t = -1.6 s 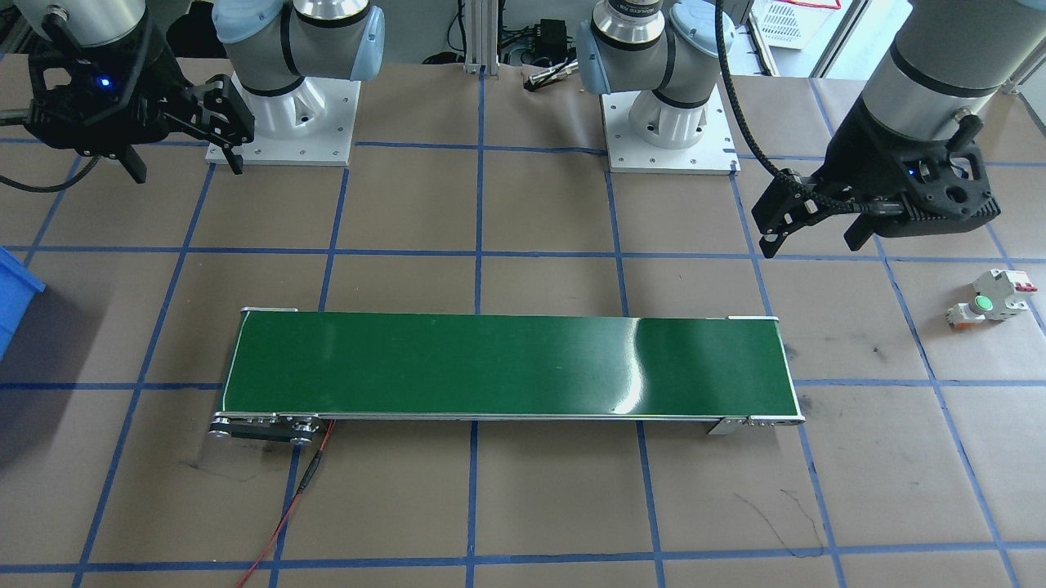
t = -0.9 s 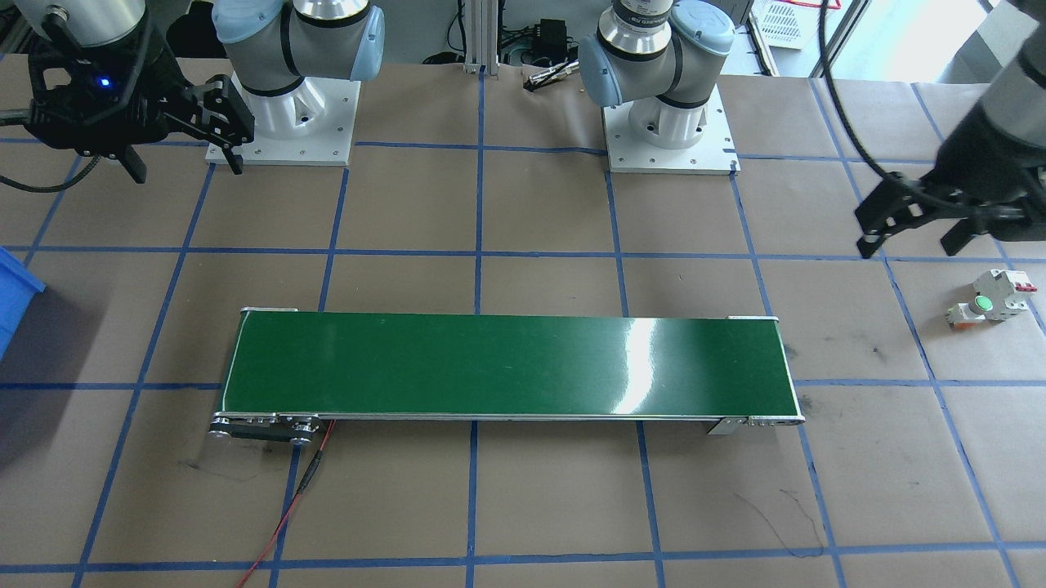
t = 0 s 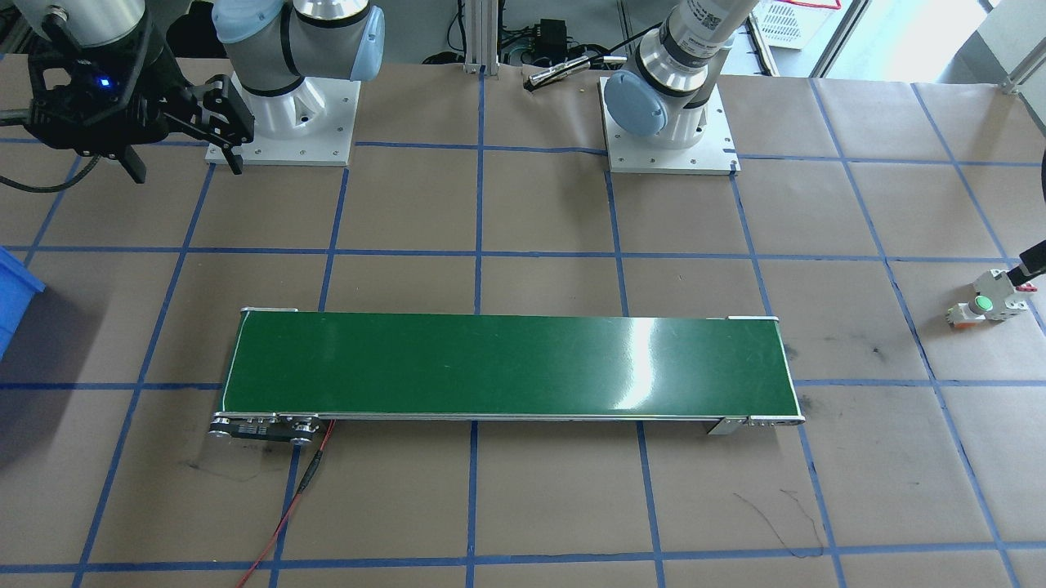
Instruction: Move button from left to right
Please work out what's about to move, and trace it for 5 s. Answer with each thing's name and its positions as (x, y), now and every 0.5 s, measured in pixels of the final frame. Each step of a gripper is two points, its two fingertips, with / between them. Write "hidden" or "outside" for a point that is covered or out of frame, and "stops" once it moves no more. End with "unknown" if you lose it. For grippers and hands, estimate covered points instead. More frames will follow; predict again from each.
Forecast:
green push button: (969, 312) (969, 312) (969, 312) (969, 312) (969, 312) (969, 312) (969, 312) (995, 308) (1004, 310) (921, 346) (837, 381)
right gripper: (1012, 283)/(1044, 279) (982, 295)/(1035, 293) (960, 306)/(1025, 304) (955, 311)/(1019, 310) (951, 317)/(1012, 315) (949, 319)/(1000, 318) (947, 322)/(988, 320) (973, 317)/(1014, 315) (984, 318)/(1025, 316) (900, 354)/(942, 352) (816, 389)/(859, 388)

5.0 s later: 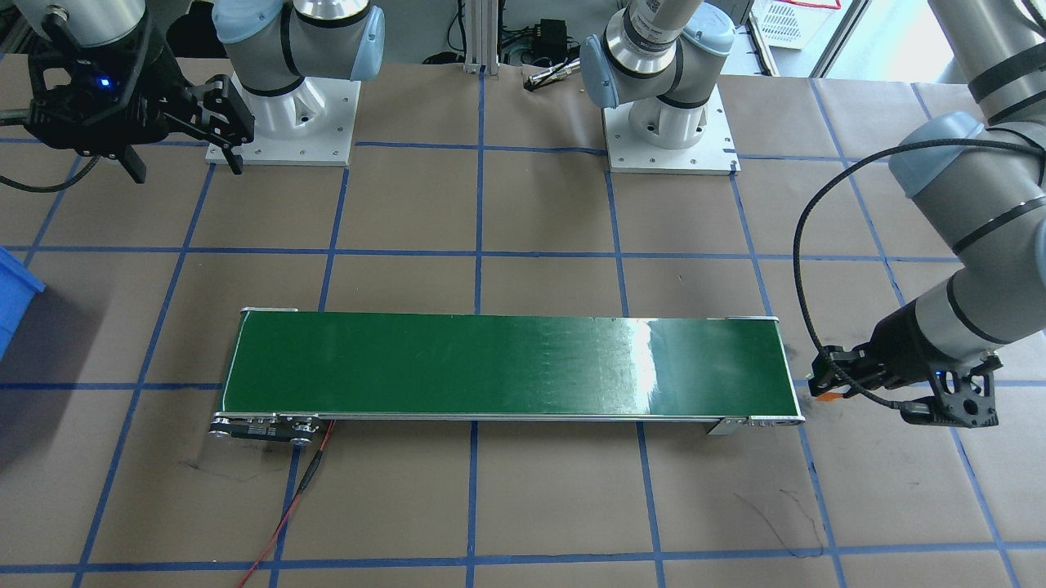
green push button: (835, 382) (804, 380) (772, 379) (740, 377) (705, 376) (671, 375) (638, 374) (604, 374) (567, 373) (530, 372) (491, 372)
left gripper: (239, 172)/(141, 181) (239, 172)/(141, 181) (239, 172)/(141, 181) (239, 189)/(141, 198) (241, 244)/(144, 254) (246, 299)/(150, 309) (279, 342)/(191, 352) (309, 369)/(226, 381) (330, 370)/(248, 381) (350, 371)/(270, 381) (379, 367)/(307, 376)
right gripper: (814, 390)/(856, 389) (787, 380)/(836, 378) (759, 370)/(816, 368) (735, 353)/(799, 351) (717, 320)/(787, 318) (700, 290)/(775, 289) (687, 285)/(763, 285) stops

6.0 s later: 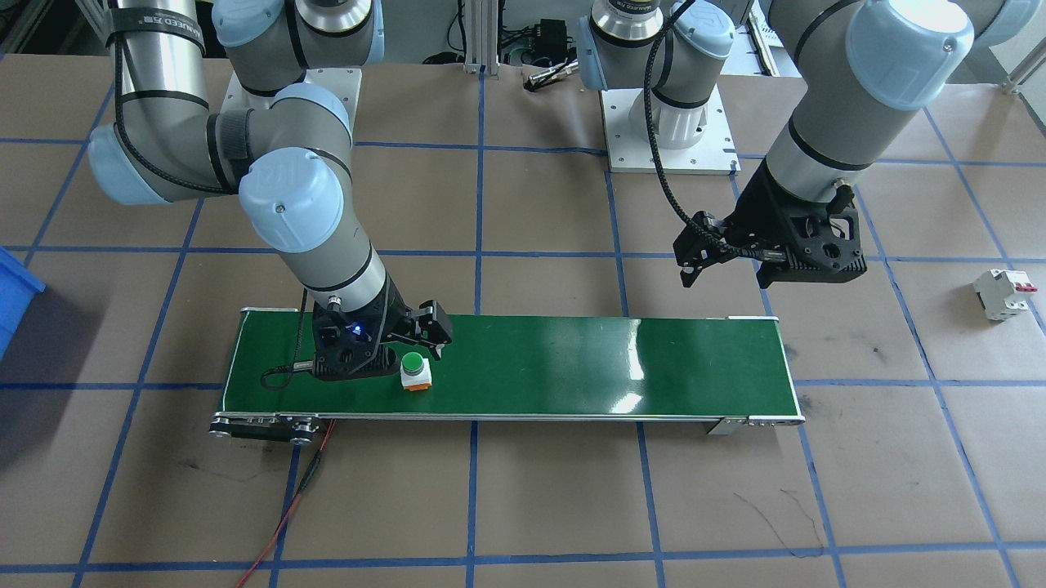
green push button: (415, 372) (345, 377) (275, 381) (227, 384) hidden hidden hidden hidden hidden hidden hidden
left gripper: (438, 358)/(381, 367) (368, 369)/(316, 377) (298, 380)/(251, 387) (250, 387)/(206, 394) outside outside outside outside outside outside outside
right gripper: (686, 286)/(765, 287) (688, 286)/(766, 287) (690, 286)/(767, 286) (691, 286)/(768, 286) (691, 286)/(768, 286) (691, 286)/(768, 286) (691, 286)/(768, 286) (691, 286)/(768, 286) (687, 282)/(765, 283) (681, 277)/(760, 280) (670, 269)/(749, 274)

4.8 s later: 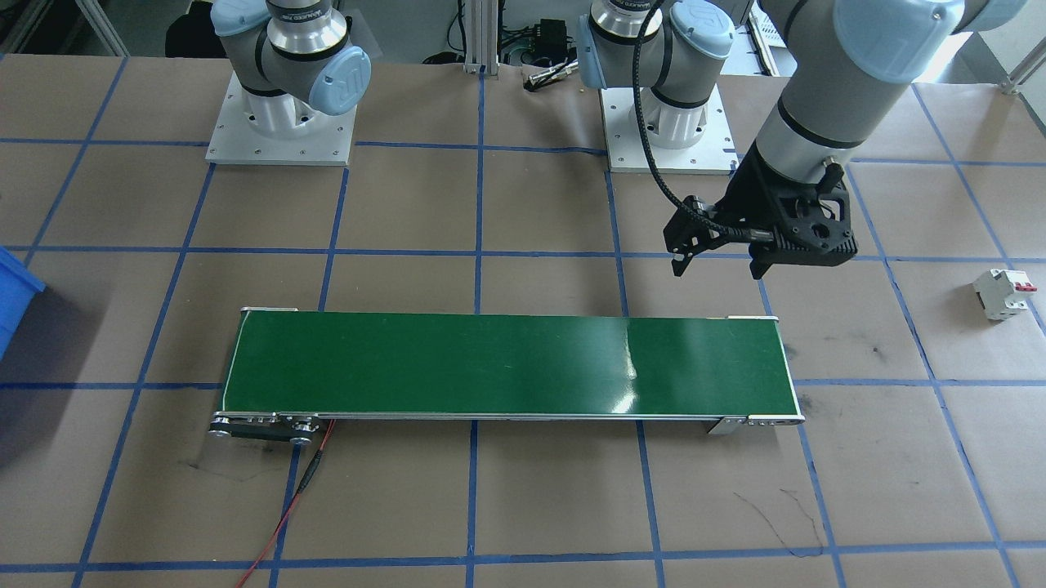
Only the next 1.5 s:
left gripper: outside (199, 191)/(96, 206) (235, 192)/(135, 202) (266, 193)/(168, 199)
right gripper: (678, 274)/(757, 278) (660, 262)/(739, 270) stops

